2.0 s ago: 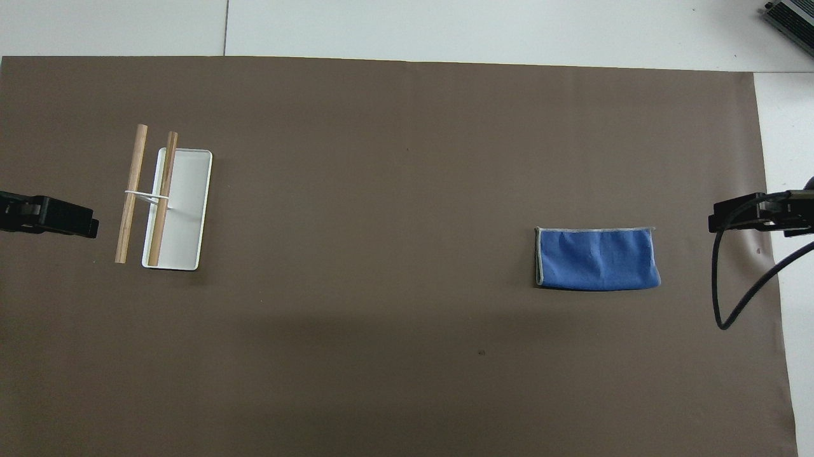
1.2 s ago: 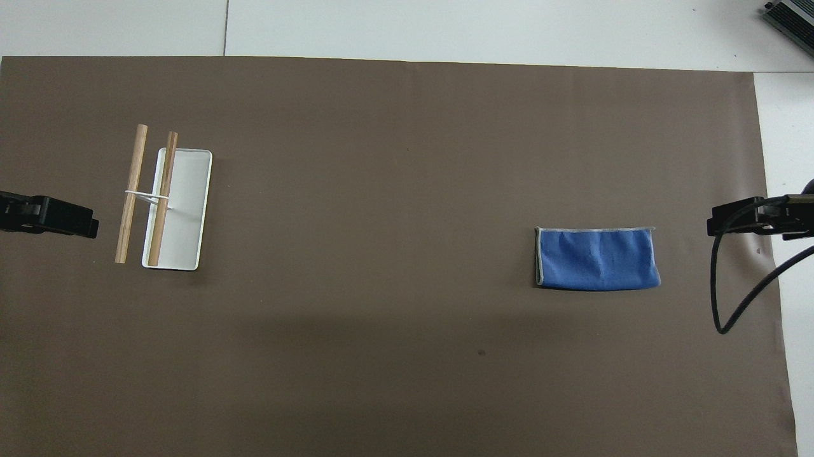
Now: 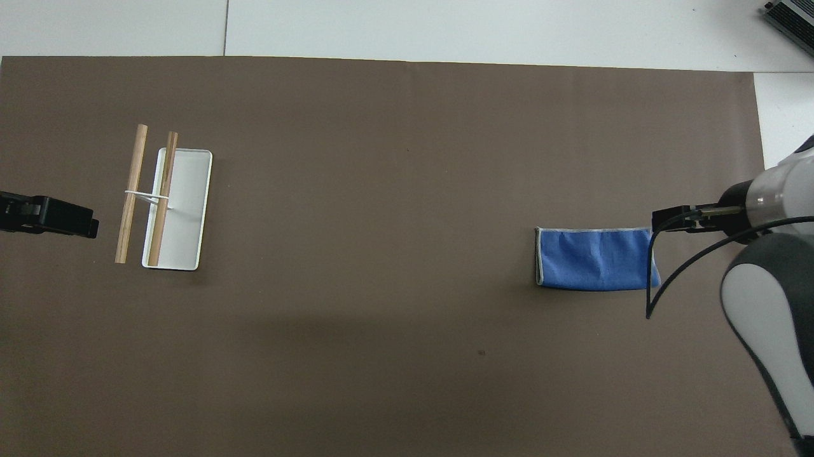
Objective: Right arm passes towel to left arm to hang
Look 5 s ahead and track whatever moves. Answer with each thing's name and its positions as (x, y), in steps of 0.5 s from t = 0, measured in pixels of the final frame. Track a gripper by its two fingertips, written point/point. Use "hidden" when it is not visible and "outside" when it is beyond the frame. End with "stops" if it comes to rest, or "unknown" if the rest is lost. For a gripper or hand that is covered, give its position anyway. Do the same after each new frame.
blue towel: (598, 259) (598, 259) (598, 259) (598, 259) (598, 259) (595, 256) (579, 241) (545, 216) (498, 198) (472, 189) (427, 198)
robot's left gripper: (91, 228)/(16, 223) (91, 228)/(16, 223) (91, 228)/(16, 223) (91, 228)/(16, 223) (91, 228)/(16, 223) (91, 228)/(16, 223) (91, 228)/(16, 223) (90, 238)/(15, 233) (123, 222)/(50, 214) (194, 208)/(132, 216) (262, 194)/(219, 226)
robot's right gripper: (709, 227)/(651, 227) (635, 216)/(587, 219) (620, 232)/(577, 240) (616, 241)/(574, 249) (611, 244)/(574, 250) (593, 246)/(589, 247) (588, 229)/(586, 229) (562, 205)/(560, 205) (516, 185)/(514, 185) (473, 182)/(472, 181) (448, 179)/(447, 178)

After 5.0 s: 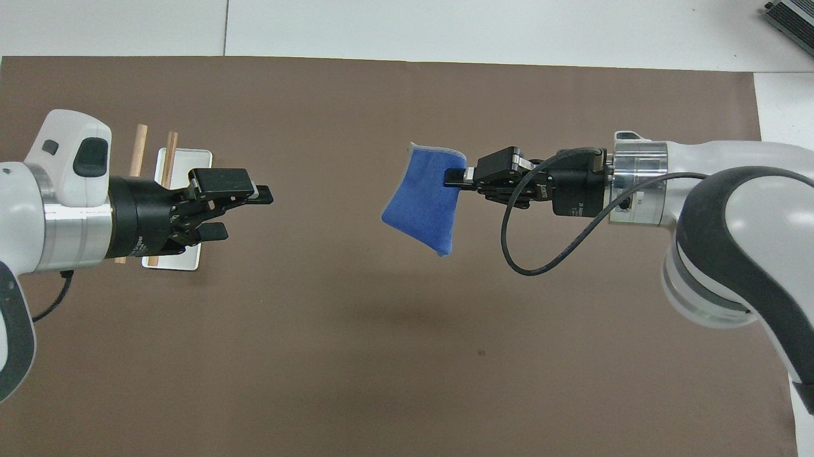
blue towel: (426, 198) (388, 209) (385, 212) (385, 212) (378, 207) (376, 201) (373, 195) (348, 183) (303, 173) (255, 170) (196, 162)
robot's left gripper: (263, 194)/(221, 227) (328, 197)/(299, 243) (366, 208)/(347, 263) (371, 193)/(368, 245) (359, 173)/(363, 210) (350, 180)/(350, 181) (342, 174)/(342, 175) (316, 153)/(317, 154) (278, 134)/(279, 135) (219, 124)/(220, 125) (159, 119)/(160, 120)
robot's right gripper: (448, 179)/(447, 178) (409, 186)/(408, 185) (404, 187)/(403, 186) (402, 188)/(402, 187) (399, 189)/(398, 188) (399, 189)/(398, 188) (416, 182)/(408, 165) (498, 196)/(462, 178) (588, 184)/(536, 185) (672, 184)/(611, 184) (776, 215)/(705, 209)

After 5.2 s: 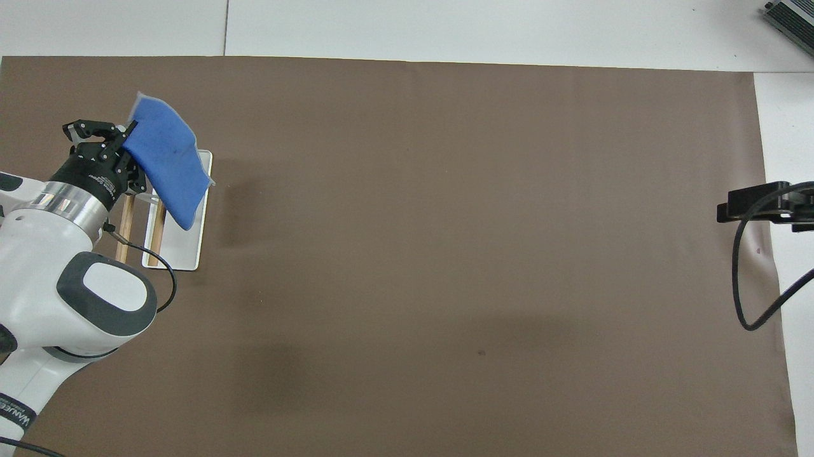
blue towel: (168, 159) (152, 163) (136, 168) (142, 172) (163, 175) stops
robot's left gripper: (136, 121)/(137, 122) (90, 128)/(91, 129) (65, 141)/(66, 142) (24, 128)/(66, 164) (1, 115)/(47, 156) (40, 92)/(84, 141) (37, 76)/(82, 132) (106, 85)/(108, 142) (140, 133)/(87, 155) (122, 159)/(55, 161) (121, 199)/(51, 192)
robot's right gripper: (796, 227)/(725, 216) (807, 232)/(735, 222) (806, 236)/(734, 225) stops

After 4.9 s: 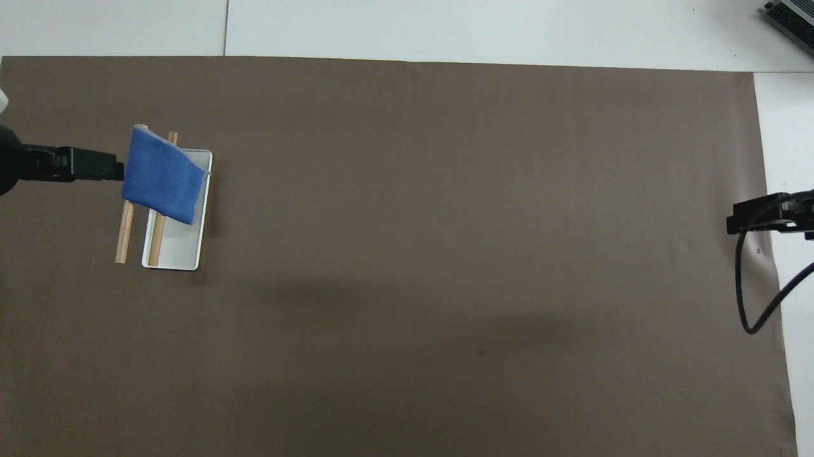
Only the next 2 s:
robot's left gripper: (125, 188)/(56, 184) (105, 213)/(33, 202) (99, 214)/(26, 205) (97, 213)/(23, 207) unknown

